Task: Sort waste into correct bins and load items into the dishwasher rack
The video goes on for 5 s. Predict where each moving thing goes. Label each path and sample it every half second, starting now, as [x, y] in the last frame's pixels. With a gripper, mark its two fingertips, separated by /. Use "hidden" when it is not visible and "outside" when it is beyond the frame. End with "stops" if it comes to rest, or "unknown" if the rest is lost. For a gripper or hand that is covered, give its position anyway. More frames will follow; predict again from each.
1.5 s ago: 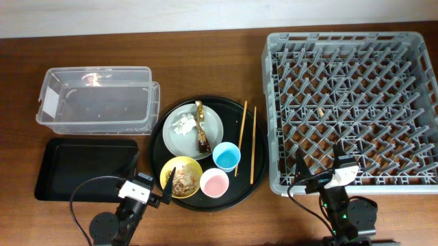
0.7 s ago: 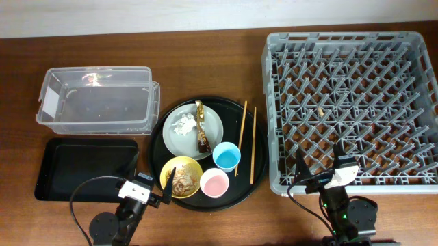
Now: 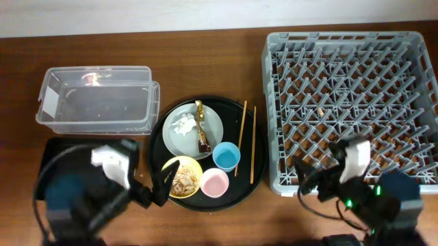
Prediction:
blue cup: [227, 156] [228, 150] [230, 144] [236, 137] [257, 129] [277, 120] [320, 142] [310, 151] stops
pink cup: [214, 183] [214, 183] [214, 183] [214, 183] [214, 183] [214, 183] [214, 183] [214, 183] [214, 183] hidden [246, 110]
robot's left gripper: [144, 146]/[178, 164] [202, 151]/[226, 159] [215, 138]/[215, 138] [226, 133]/[226, 133] [226, 134]/[226, 134] [220, 129]/[227, 134] [206, 135]/[221, 137] [196, 145]/[213, 146] [225, 187]/[234, 191] [233, 152]/[233, 152] [236, 126]/[236, 126]
robot's right gripper: [294, 157]/[328, 144] [292, 143]/[325, 138] [290, 146]/[323, 139] [240, 158]/[241, 135] [229, 158]/[233, 142] [279, 137]/[288, 130] [314, 147]/[332, 152] [336, 120]/[381, 119] [333, 128]/[377, 128] [323, 138]/[364, 136] [248, 141]/[250, 117]

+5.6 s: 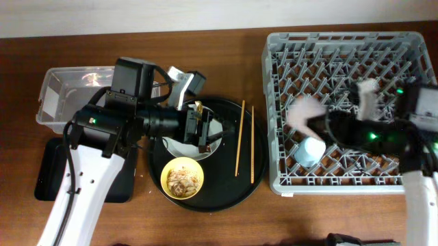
pink cup: [306, 115] [358, 149] [349, 149] stops
yellow bowl: [182, 178] [182, 178] [181, 177] [180, 177] [185, 179] [134, 151] [119, 154] [116, 153] [113, 152] [110, 152] [139, 168]
food scraps: [183, 182] [183, 182] [183, 182] hidden hidden [128, 158] [112, 159] [110, 164] [109, 169] [107, 175] [106, 173]
robot's left gripper: [209, 124]/[233, 129] [206, 132]/[238, 143] [198, 183]/[219, 187] [202, 189]/[217, 190] [204, 185]/[204, 185] [149, 143]/[149, 143] [126, 145]/[126, 145] [109, 146]/[109, 146] [105, 141]/[105, 141] [110, 145]/[110, 145] [143, 160]/[143, 160]
robot's right gripper: [311, 124]/[325, 128] [344, 142]/[373, 156] [328, 124]/[360, 137] [326, 125]/[358, 138] stops

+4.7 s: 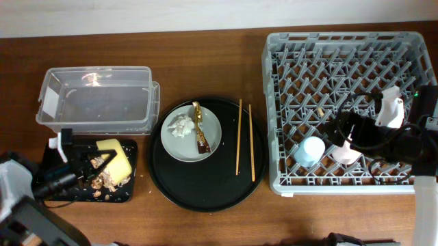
yellow bowl: [114, 161] [155, 174] [182, 182] [187, 183] stops
crumpled white napkin: [181, 126] [181, 126] [181, 126] [181, 127] [164, 121] [141, 114] [128, 109] stops
gold and brown wrapper: [201, 128] [201, 128] [201, 128] [201, 128] [201, 128] [202, 127] [190, 119] [157, 100] [124, 80] [109, 107] [101, 111]
robot's left gripper: [116, 152]/[116, 152] [173, 169]/[173, 169] [200, 192]/[208, 194] [181, 121]/[206, 124] [184, 129]/[184, 129] [128, 84]/[135, 83] [183, 117]/[202, 117] [203, 137]/[204, 137] [121, 75]/[126, 73] [112, 90]/[150, 84] [108, 75]/[156, 82]

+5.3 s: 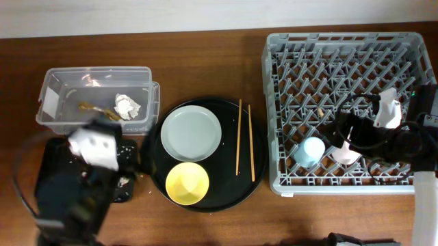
yellow bowl: [187, 183] [187, 183] [187, 183] [187, 183] [187, 183] [199, 178] [268, 142] [363, 89] hidden hidden hidden
grey plate: [191, 133] [191, 133] [191, 133] [191, 133] [191, 133] [189, 135] [187, 138] [186, 139] [186, 139] [192, 133] [202, 122]
wooden chopstick: [239, 137] [239, 137] [239, 137] [239, 137] [239, 137] [236, 134] [227, 133] [217, 136] stops
wooden chopstick: [251, 143] [251, 143] [251, 143] [251, 143] [251, 143] [249, 139] [246, 135] stops
robot's left gripper: [107, 117]/[154, 128] [117, 153]/[158, 160] [133, 154]/[168, 163] stops
robot's right gripper: [324, 130]/[355, 144] [324, 130]/[355, 144] [324, 130]/[355, 144] [323, 116]/[353, 129] [214, 170]/[245, 162] [209, 187]/[212, 186] [299, 110]/[299, 110] [375, 98]/[375, 98] [346, 114]/[354, 114] [265, 109]/[283, 108] [203, 151]/[217, 149]

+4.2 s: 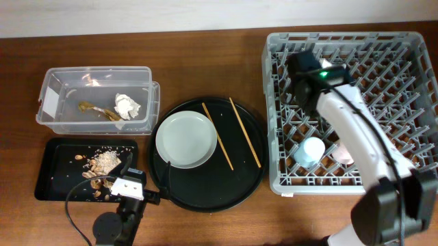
grey plate: [186, 139] [197, 128] [207, 116] [230, 96] [319, 45] hidden hidden [304, 75] stops
wooden chopstick: [217, 136] [217, 136] [217, 136] [217, 136] [217, 136] [217, 136] [217, 136] [216, 137] [230, 128] [283, 91] hidden
robot's right gripper: [332, 108]/[350, 108] [223, 132]/[241, 129] [210, 158]/[210, 158] [266, 102]/[266, 102] [364, 55]/[364, 55] [340, 62]/[346, 62] [288, 82]/[310, 74] [216, 141]/[230, 134] [222, 150]/[223, 150] [284, 108]/[288, 108] [230, 134]/[242, 129]

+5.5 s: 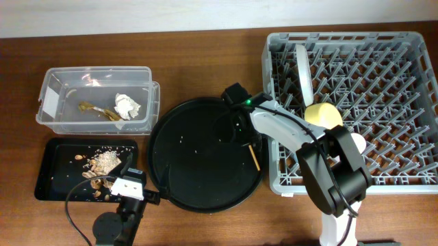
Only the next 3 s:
wooden chopstick: [244, 135] [283, 89] [282, 101] [282, 114] [282, 119] stops
robot's right gripper: [247, 140]/[248, 139] [282, 99]/[284, 99] [261, 115]/[301, 101] [327, 154]/[374, 144] [296, 167]/[330, 158] [287, 156]/[318, 146] [287, 156]/[318, 146]

